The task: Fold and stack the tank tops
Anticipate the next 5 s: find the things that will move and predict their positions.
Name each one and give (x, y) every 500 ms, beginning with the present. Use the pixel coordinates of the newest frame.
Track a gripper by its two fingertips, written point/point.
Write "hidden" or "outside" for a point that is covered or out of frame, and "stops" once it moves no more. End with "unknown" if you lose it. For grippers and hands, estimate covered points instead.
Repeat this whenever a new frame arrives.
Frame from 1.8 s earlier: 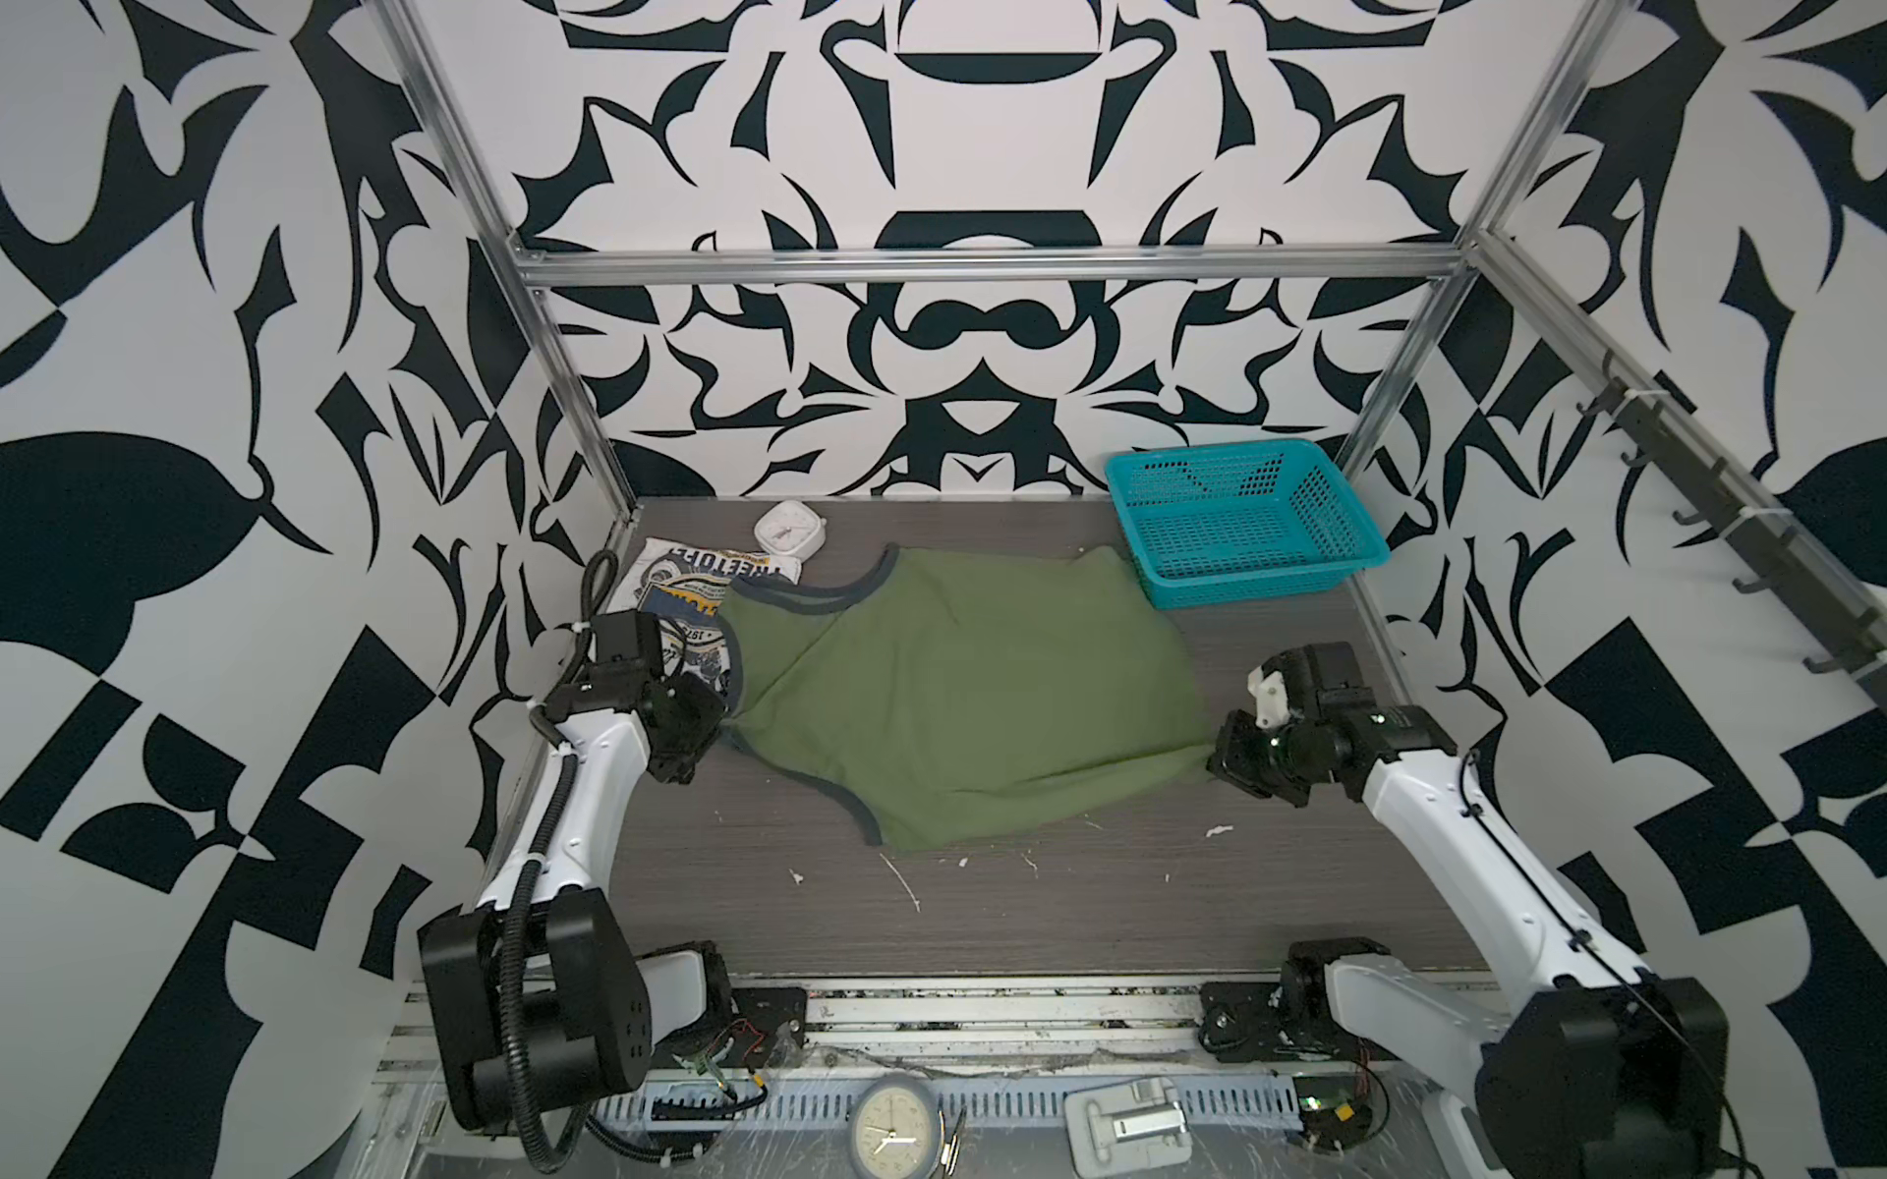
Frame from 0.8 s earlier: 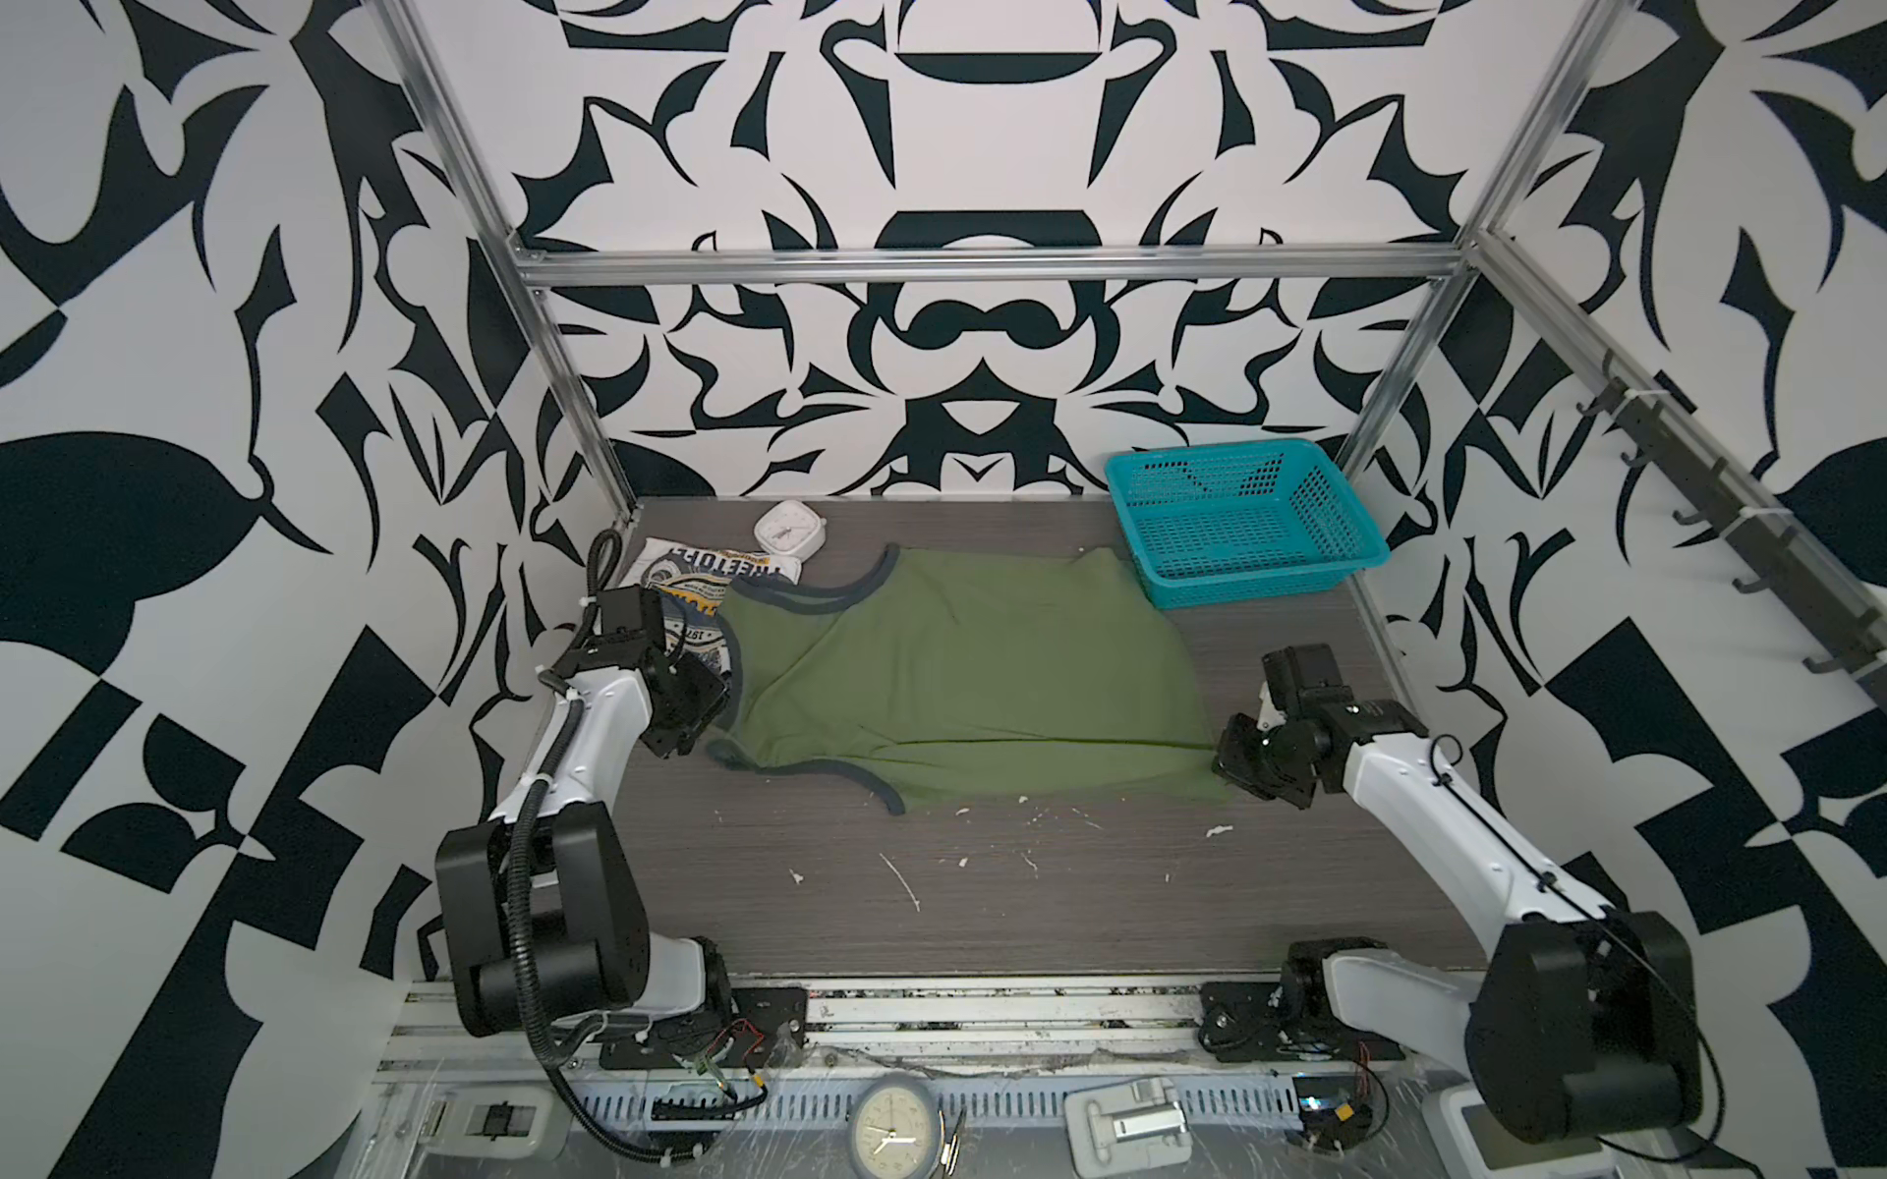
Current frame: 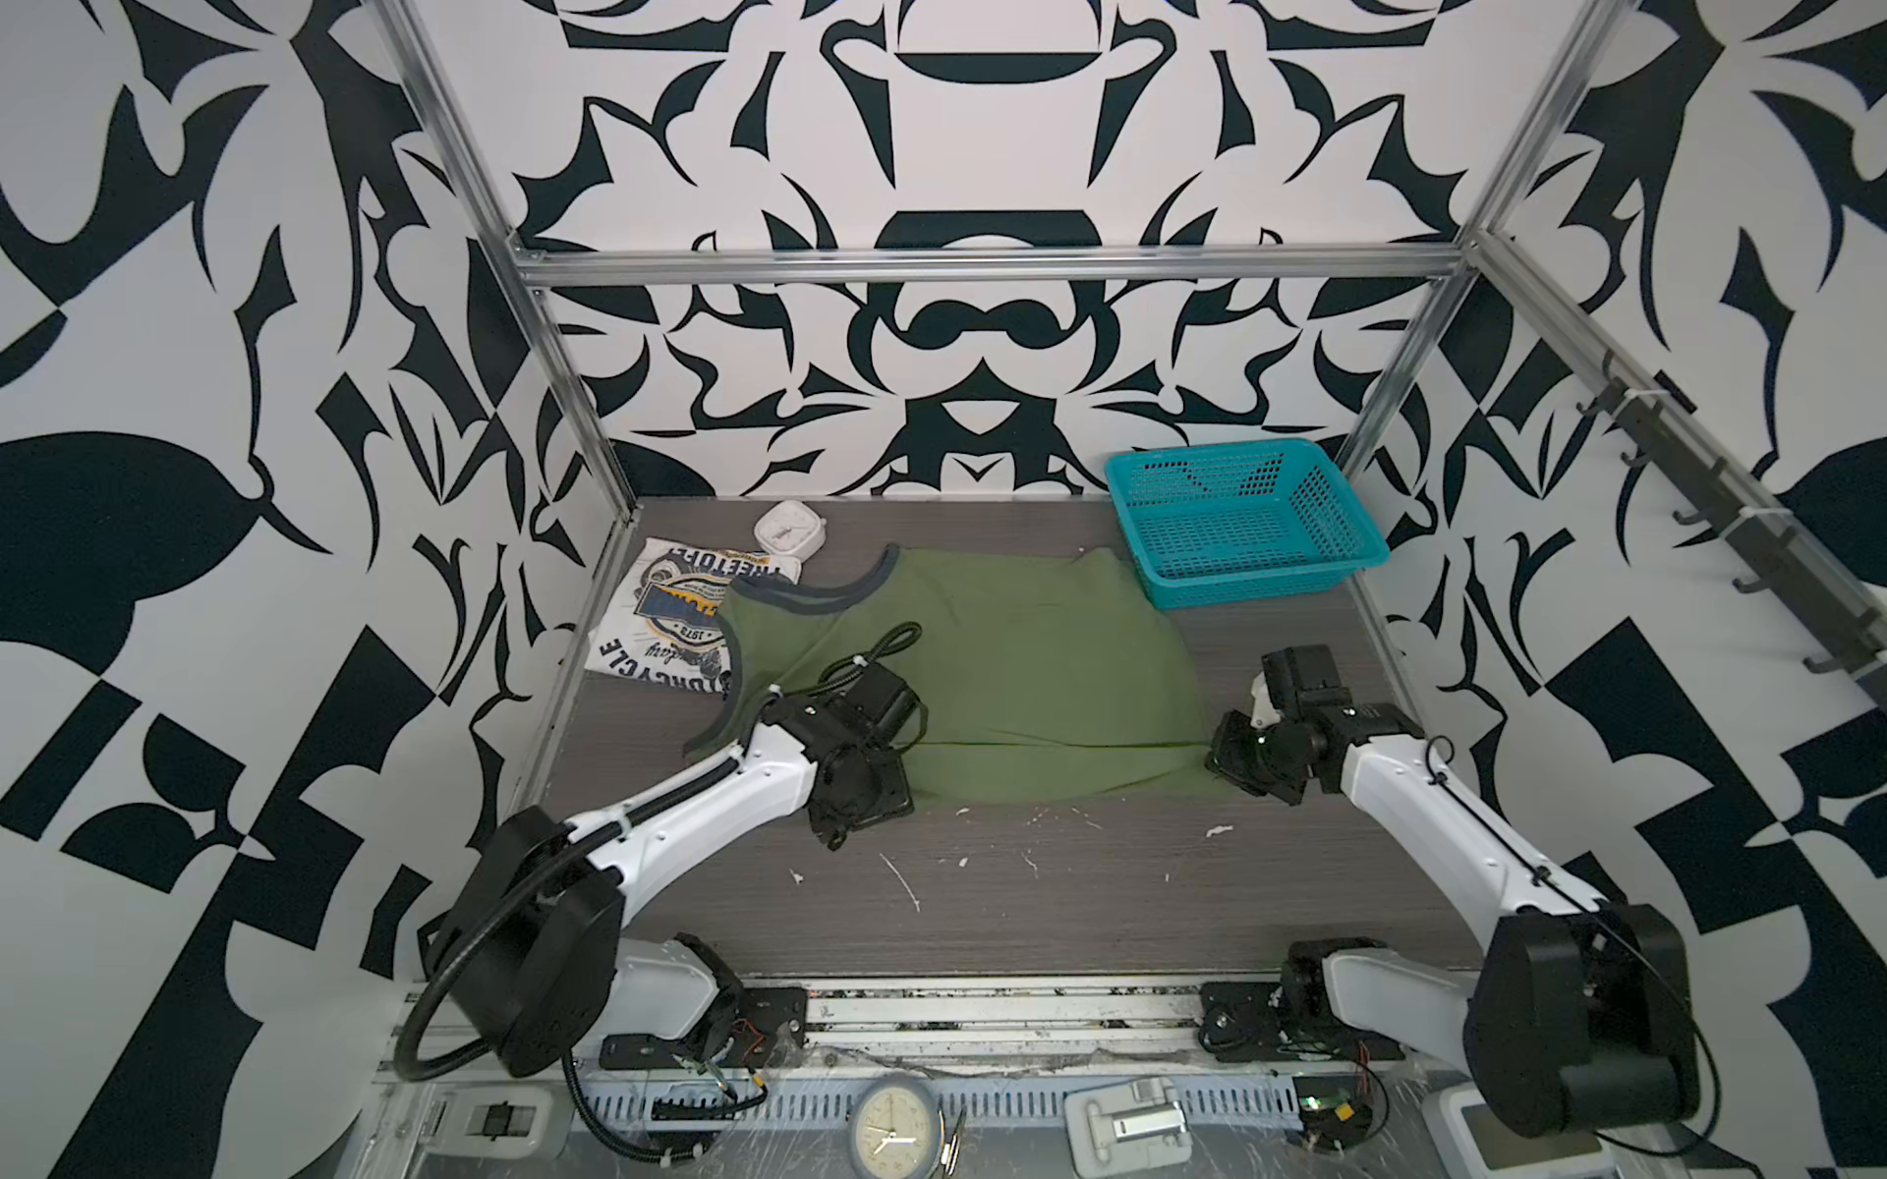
green tank top: (958, 678) (958, 678) (954, 690) (947, 719) (947, 743) (947, 743) (947, 743) (947, 743) (949, 749) (951, 755) (951, 765)
robot's left gripper: (851, 821)/(898, 805) (884, 819)/(905, 813) (875, 823)/(876, 823) (807, 898)/(808, 897) (791, 899)/(825, 883) (821, 831)/(861, 817) (832, 834)/(871, 821) (835, 837)/(873, 823) (822, 839)/(867, 822) (835, 804)/(886, 786) (811, 784)/(866, 762)
robot's right gripper: (1216, 766)/(1217, 766) (1215, 773)/(1216, 774) (1219, 778)/(1220, 779) (1193, 842)/(1194, 843) (1192, 855)/(1230, 870) (1153, 828)/(1181, 836) (1153, 837)/(1166, 840) (1196, 879)/(1196, 879) (1206, 904)/(1242, 912) (1158, 846)/(1195, 854) (1151, 784)/(1183, 790)

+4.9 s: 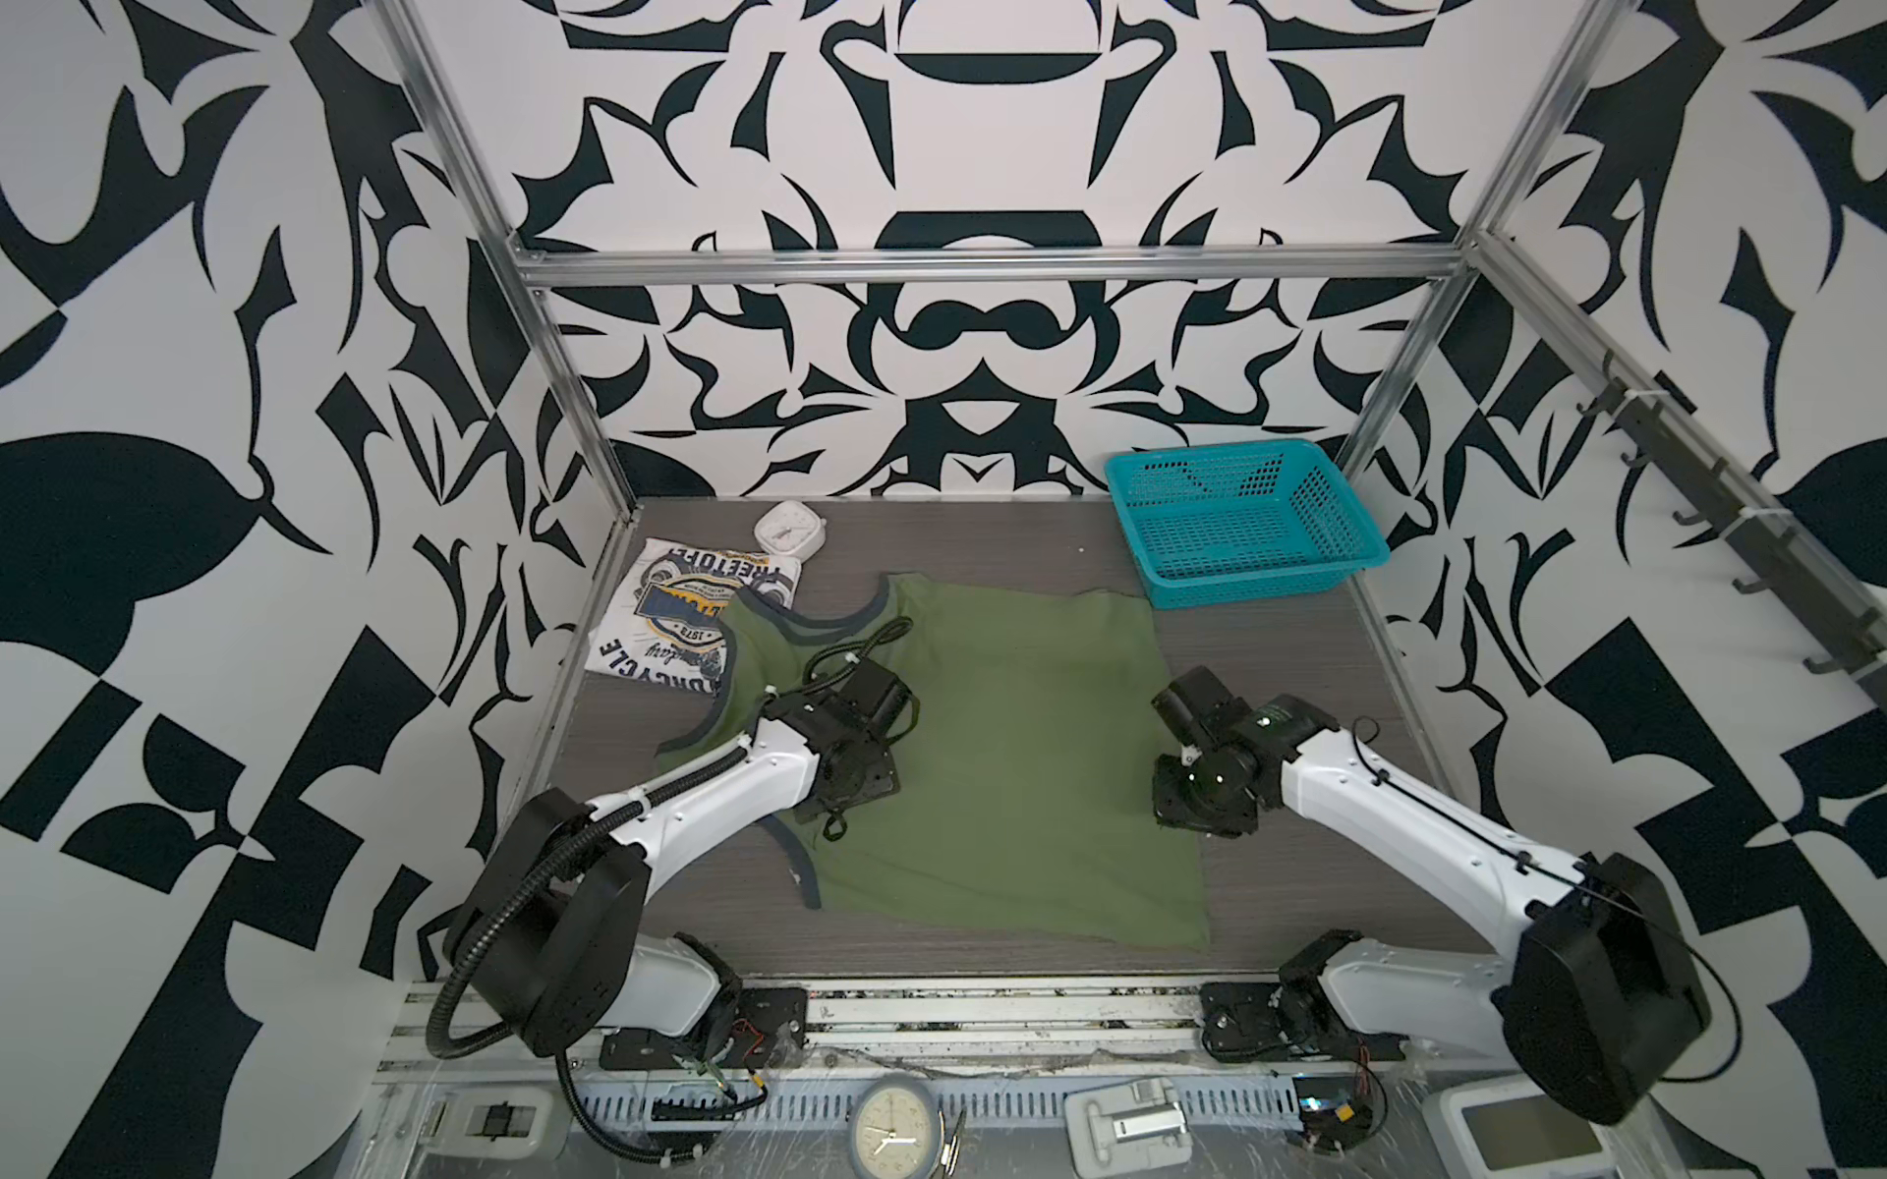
green tank top: (952, 760) (947, 785) (942, 809) (940, 814) (940, 814) (940, 814) (940, 814) (939, 812) (938, 805) (941, 790) (943, 775)
robot's left gripper: (820, 796)/(876, 777) (832, 782)/(885, 764) (785, 873)/(838, 840) (837, 689)/(885, 665) (829, 657)/(862, 640) (858, 647)/(862, 644) (828, 649)/(831, 647) (823, 652)/(826, 650) (799, 638)/(803, 636) (812, 600)/(815, 598) (806, 569)/(850, 552)
robot's right gripper: (1159, 813)/(1191, 819) (1110, 763)/(1141, 766) (1076, 791)/(1105, 789) (1107, 769)/(1136, 771) (1095, 654)/(1119, 659) (1081, 645)/(1104, 648) (1064, 605)/(1096, 607) (1075, 612)/(1094, 614) (1094, 598)/(1095, 598) (1100, 562)/(1101, 562) (1103, 537)/(1133, 540)

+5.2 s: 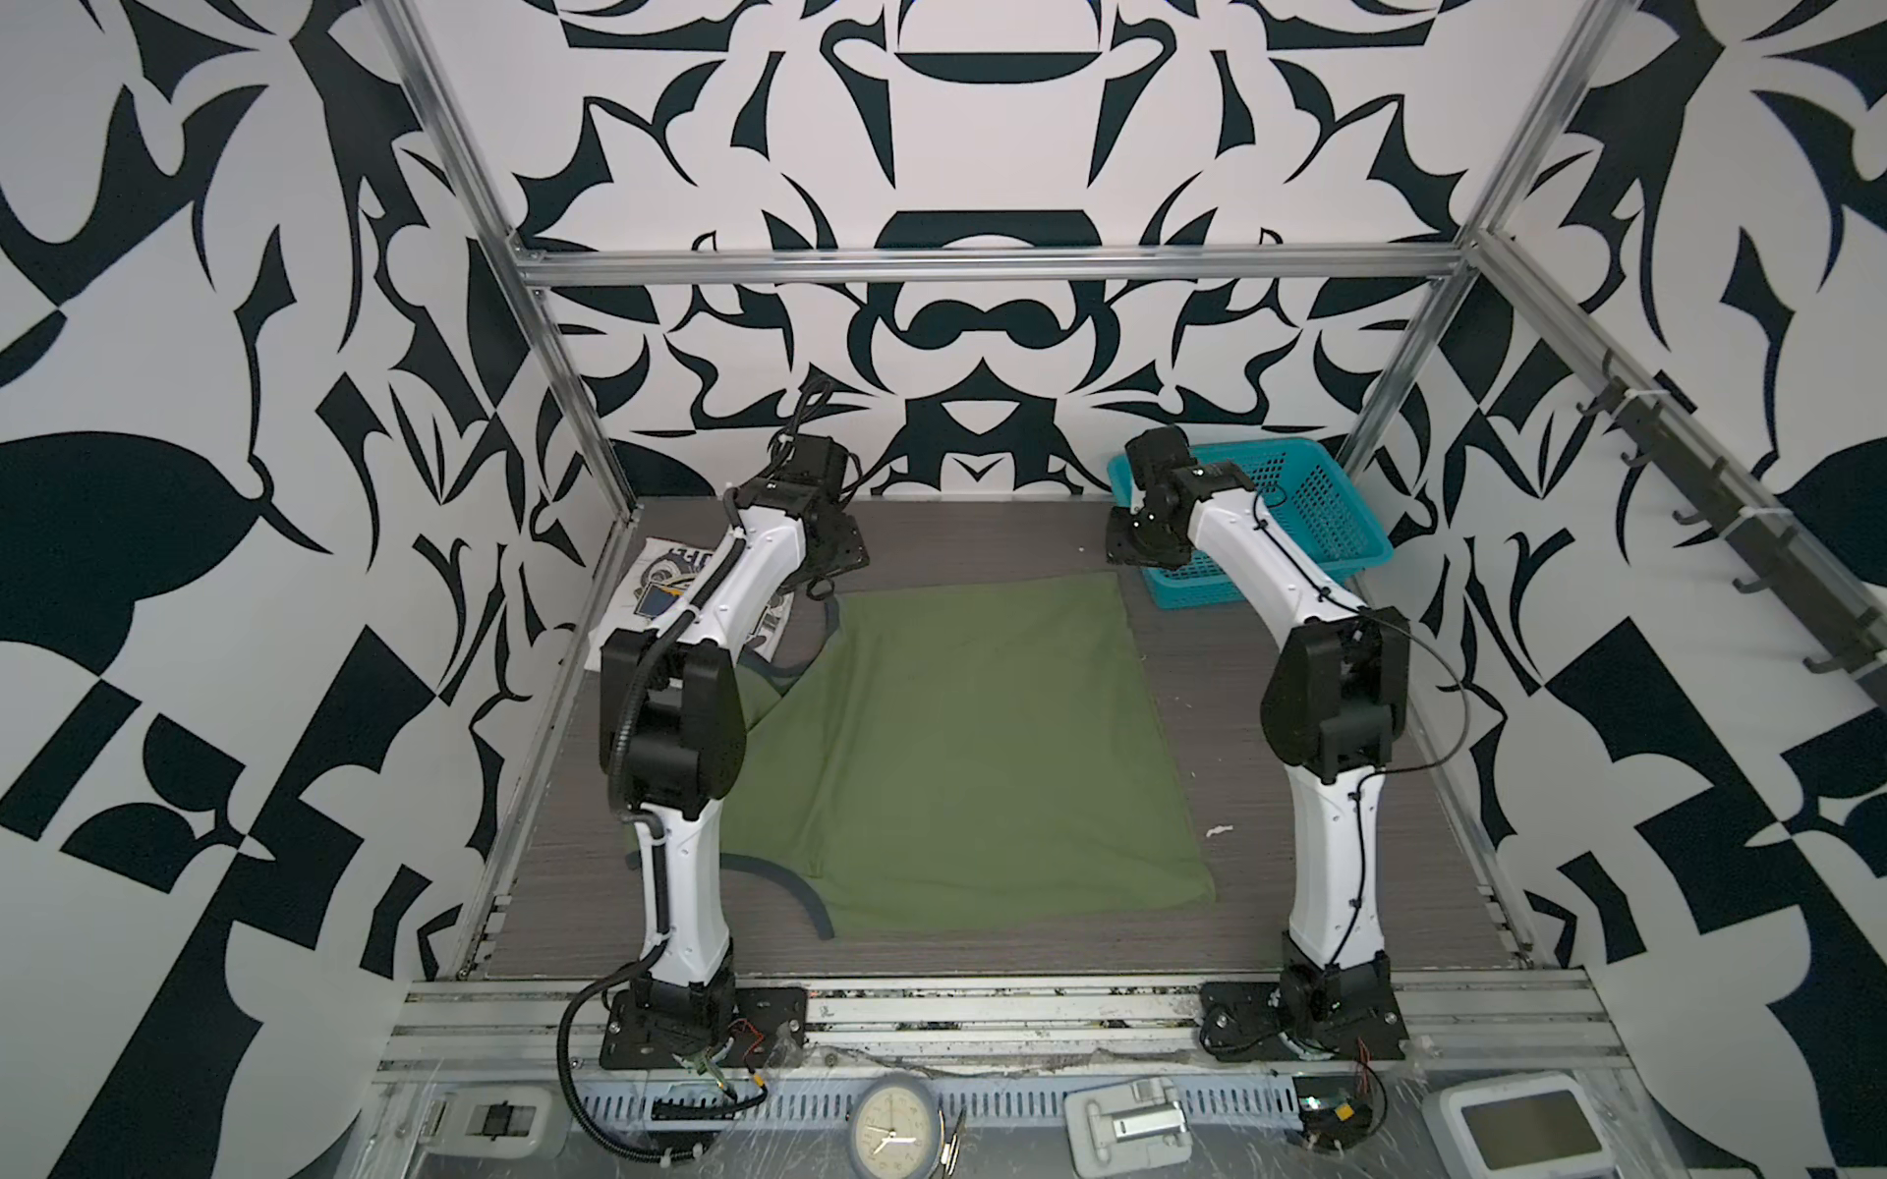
robot's left gripper: (800, 576)/(851, 558) (826, 660)/(871, 644) (831, 660)/(877, 642) (832, 663)/(877, 645) (832, 662)/(878, 644) (832, 668)/(877, 651) (832, 669)/(877, 651) (829, 672)/(875, 655) (820, 683)/(867, 665) (731, 694)/(775, 665) (707, 656)/(734, 639)
robot's right gripper: (1108, 552)/(1141, 555) (1134, 709)/(1159, 711) (1151, 758)/(1167, 761) (1157, 765)/(1171, 767) (1158, 769)/(1165, 770) (1165, 768)/(1168, 768) (1166, 768)/(1166, 768) (1178, 756)/(1178, 756) (1195, 770)/(1196, 770) (1215, 773)/(1215, 773) (1214, 773)/(1215, 773)

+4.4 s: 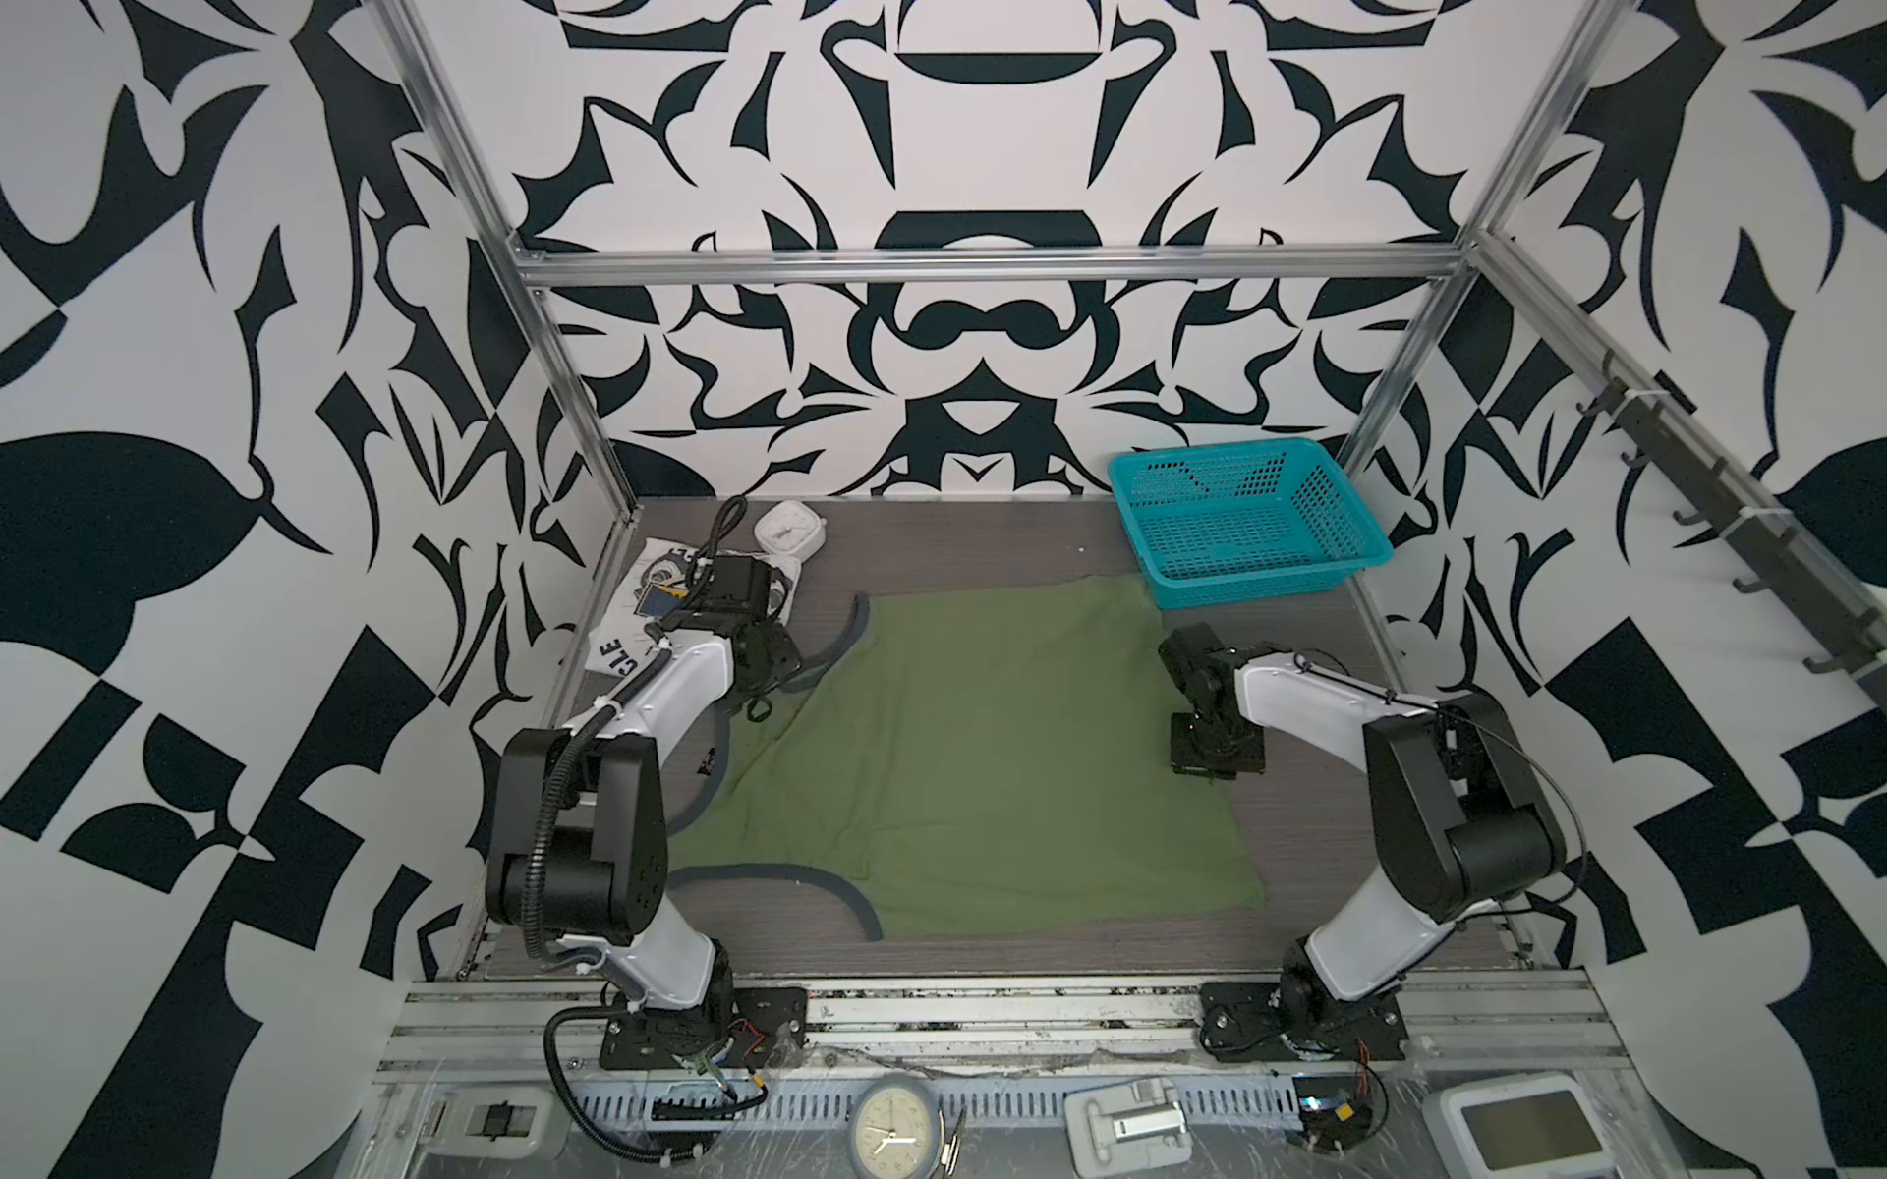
robot's left gripper: (745, 692)/(790, 664) (703, 659)/(736, 636) (722, 645)/(726, 642) (666, 642)/(677, 634) (685, 628)/(726, 604) (824, 623)/(851, 613) (841, 618)/(855, 613) (845, 616)/(850, 614) (843, 579)/(847, 579) (846, 626)/(850, 625) (837, 649)/(840, 648)
robot's right gripper: (1213, 772)/(1213, 772) (1214, 773)/(1215, 773) (1214, 773)/(1214, 773) (1212, 773)/(1212, 773) (1193, 732)/(1235, 738) (1194, 723)/(1236, 730) (1193, 728)/(1233, 735) (1192, 731)/(1231, 738) (1180, 729)/(1218, 736) (1103, 744)/(1135, 743) (1116, 764)/(1148, 763)

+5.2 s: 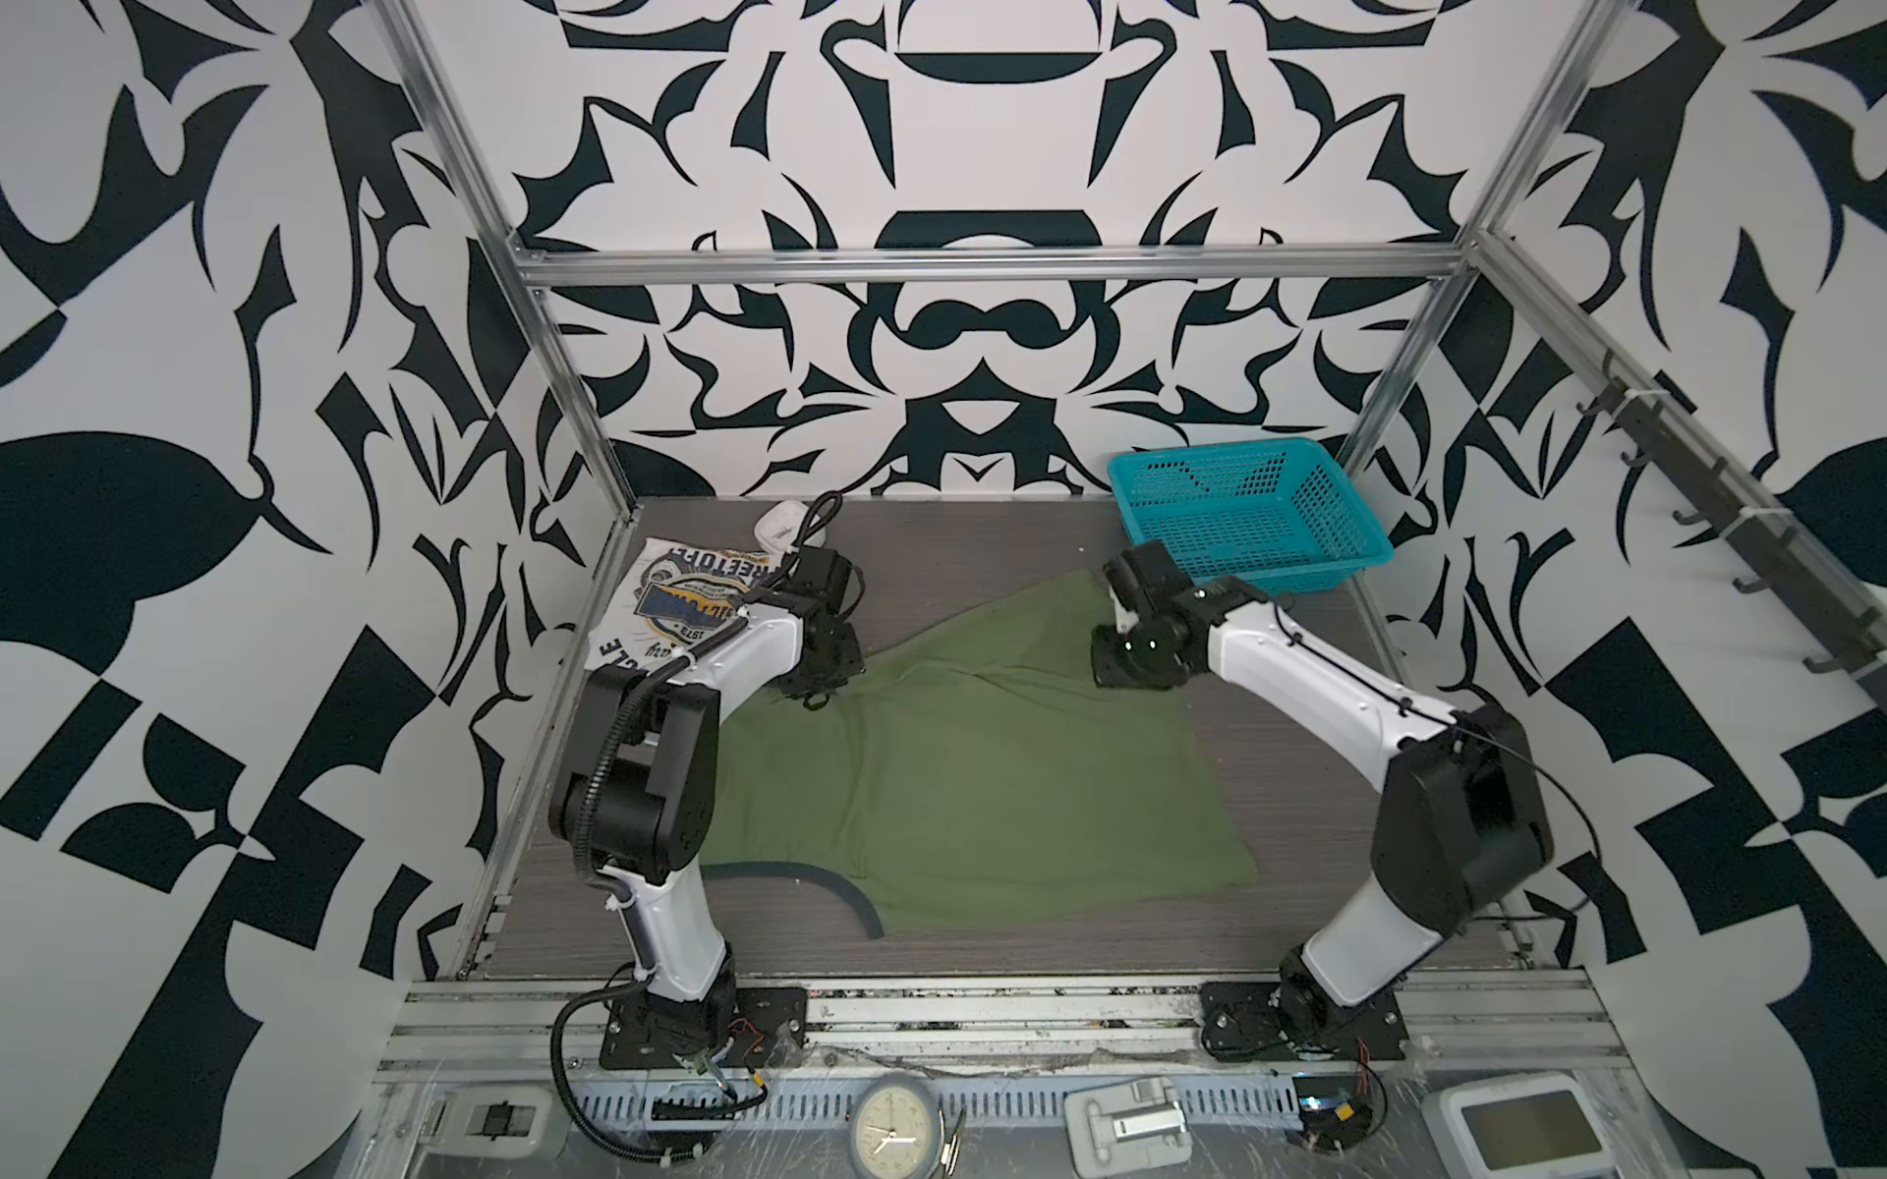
robot's left gripper: (833, 677)/(837, 676) (826, 732)/(829, 730) (831, 731)/(835, 730) (833, 728)/(837, 726) (846, 628)/(849, 627) (829, 599)/(832, 598) (846, 639)/(850, 638) (851, 706)/(855, 705) (861, 746)/(865, 745) (847, 735)/(882, 724) (881, 724)/(909, 715)
robot's right gripper: (1095, 673)/(1125, 674) (1042, 586)/(1068, 586) (1043, 577)/(1076, 578) (1048, 580)/(1054, 580) (1083, 531)/(1084, 531) (1121, 523)/(1122, 523) (1122, 557)/(1123, 557) (1149, 600)/(1150, 601) (1164, 646)/(1165, 646) (1167, 629)/(1192, 643) (1123, 652)/(1144, 661)

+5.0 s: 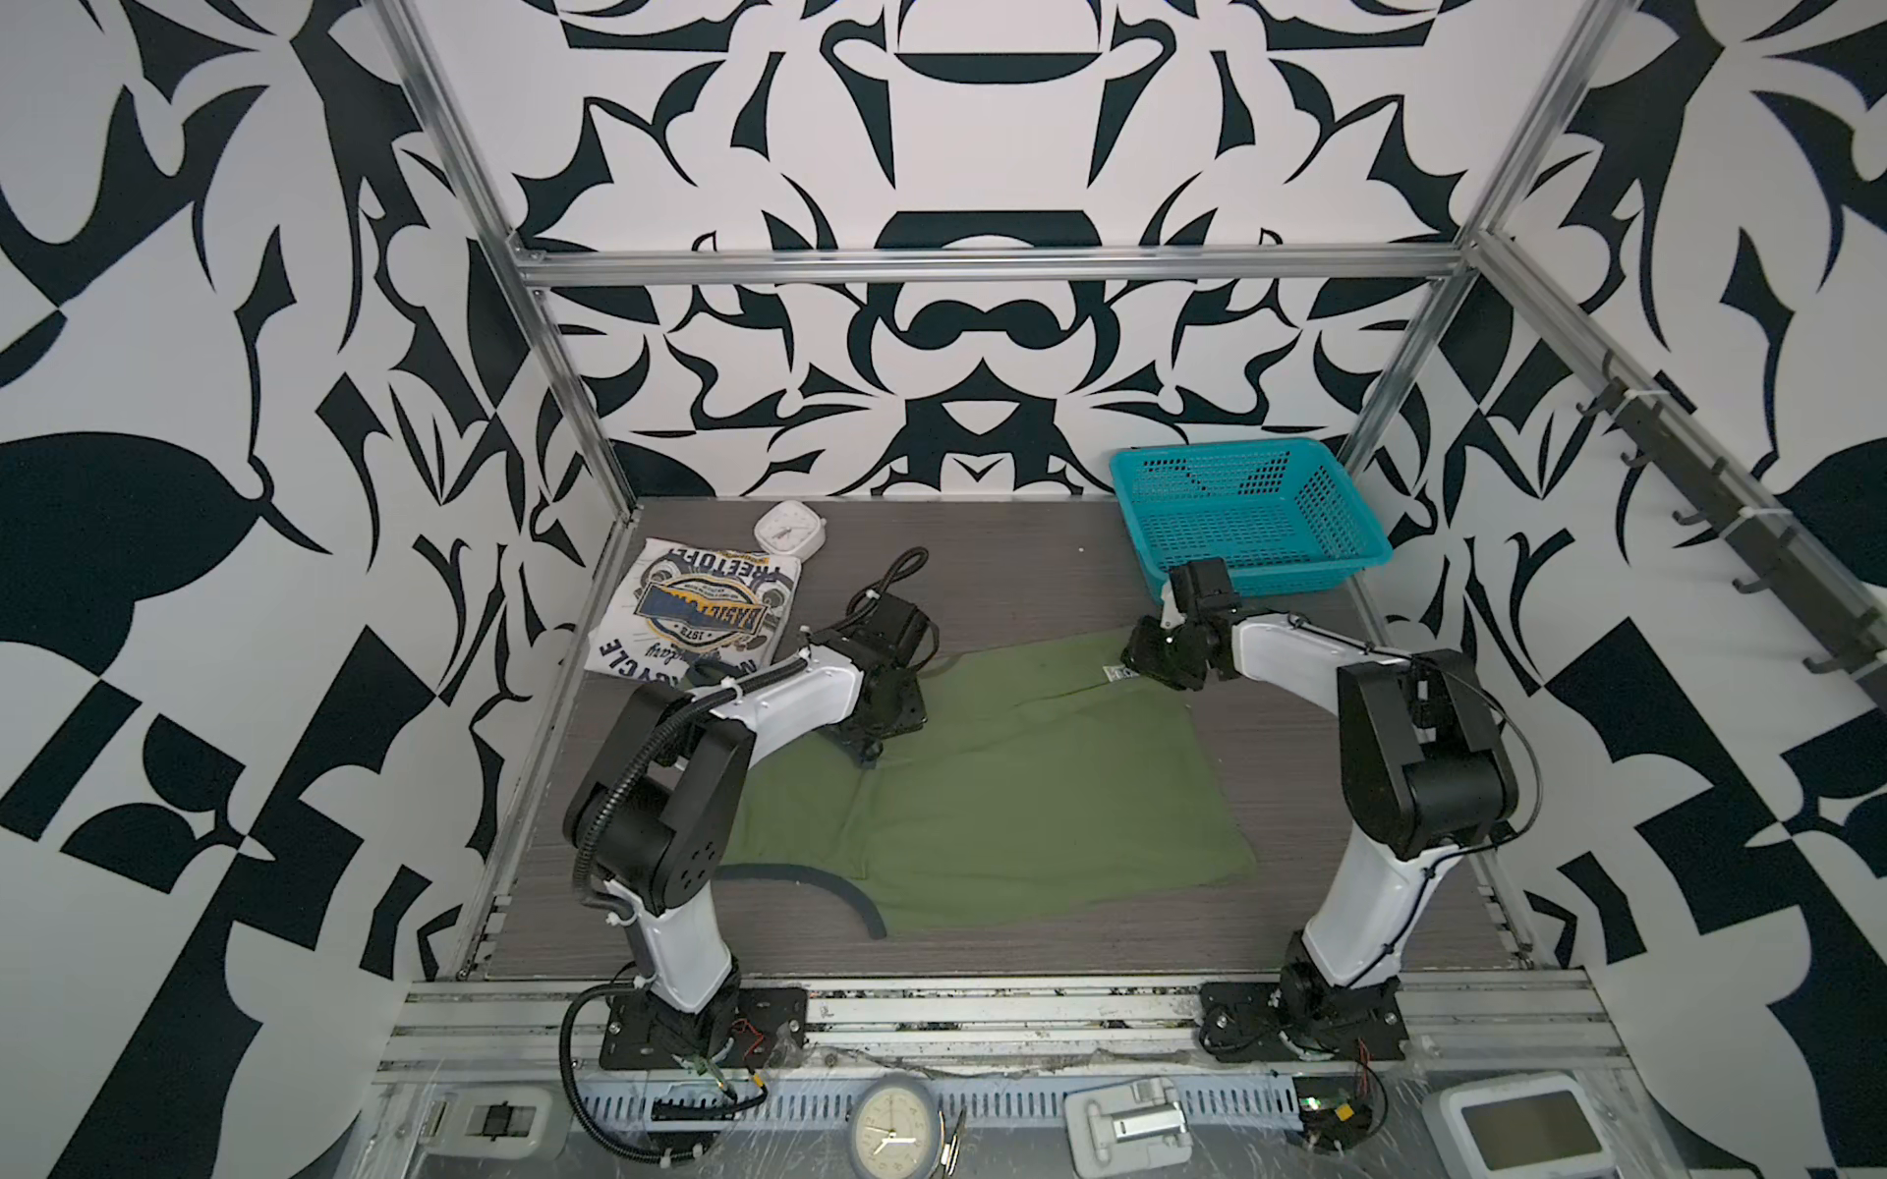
robot's left gripper: (880, 728)/(908, 720) (882, 749)/(916, 738) (705, 696)/(745, 657) (704, 692)/(743, 656) (702, 688)/(720, 670) (705, 701)/(707, 699) (681, 756)/(697, 731) (710, 711)/(736, 679) (735, 724)/(752, 705) (703, 722)/(734, 683) (816, 850)/(864, 826)
robot's right gripper: (1125, 656)/(1146, 665) (1181, 693)/(1199, 705) (1196, 705)/(1215, 718) (1192, 706)/(1210, 719) (1191, 708)/(1210, 721) (1194, 702)/(1213, 715) (1178, 692)/(1196, 704) (1095, 653)/(1115, 659) (1077, 662)/(1097, 668) (1103, 662)/(1130, 671) (1173, 769)/(1213, 780)

